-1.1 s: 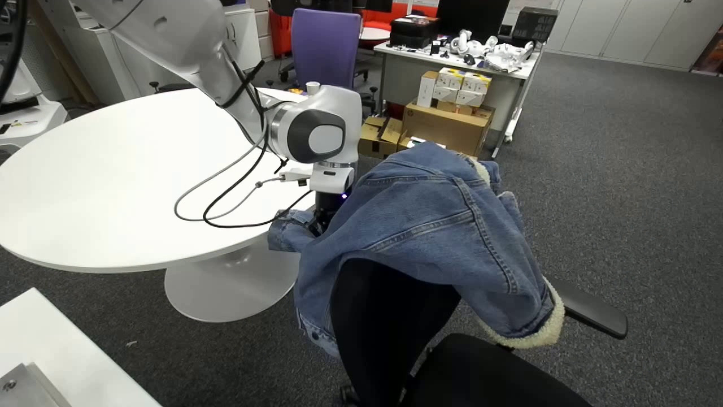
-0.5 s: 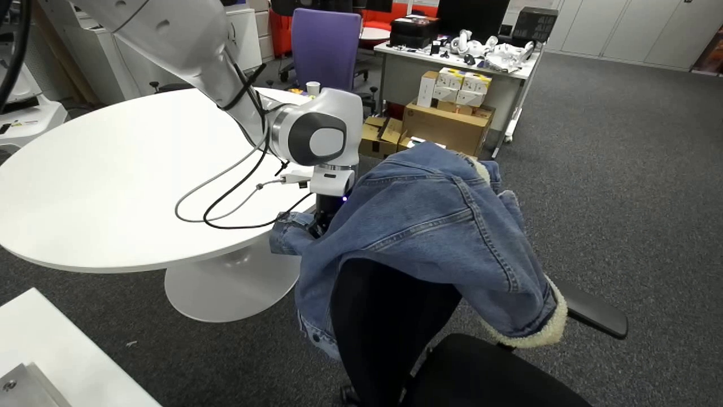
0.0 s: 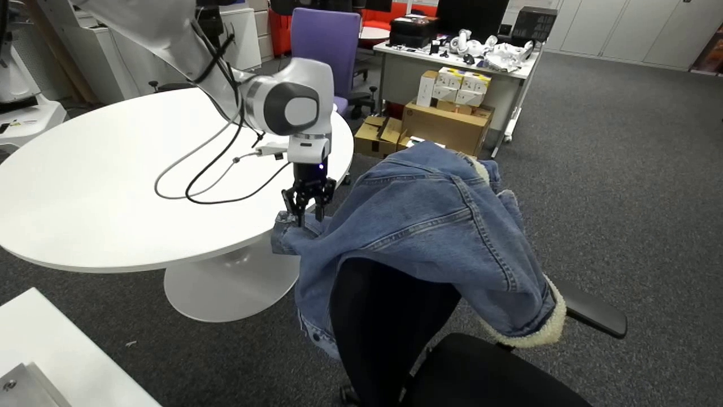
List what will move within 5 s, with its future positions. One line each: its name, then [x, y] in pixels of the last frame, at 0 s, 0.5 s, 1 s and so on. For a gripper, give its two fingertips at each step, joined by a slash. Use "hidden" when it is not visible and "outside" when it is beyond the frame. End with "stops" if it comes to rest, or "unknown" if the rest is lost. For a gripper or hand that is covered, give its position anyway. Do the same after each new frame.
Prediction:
gripper: [304, 230]/[320, 223] [267, 196]/[294, 184] [262, 216]/[289, 204] [265, 224]/[291, 212] [271, 222]/[294, 207] [269, 222]/[291, 208] [271, 227]/[293, 212] [277, 230]/[299, 216] [298, 246]/[322, 231] [323, 274]/[349, 260] [321, 267]/[347, 252]

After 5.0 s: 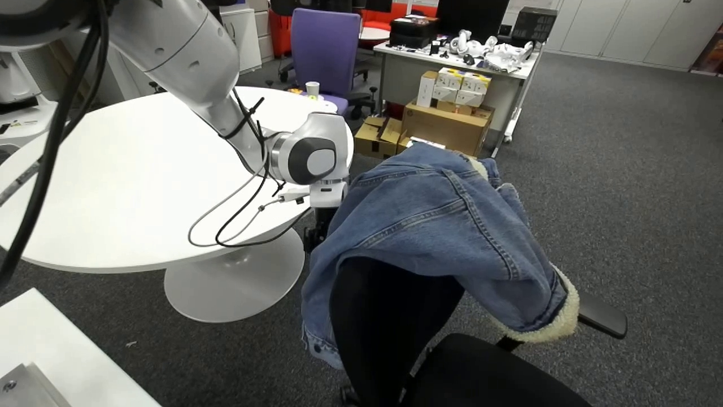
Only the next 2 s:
gripper: [321, 267]/[347, 252] [292, 192]/[316, 176] [236, 158]/[263, 142] [199, 168]/[231, 146] [192, 174]/[224, 150]

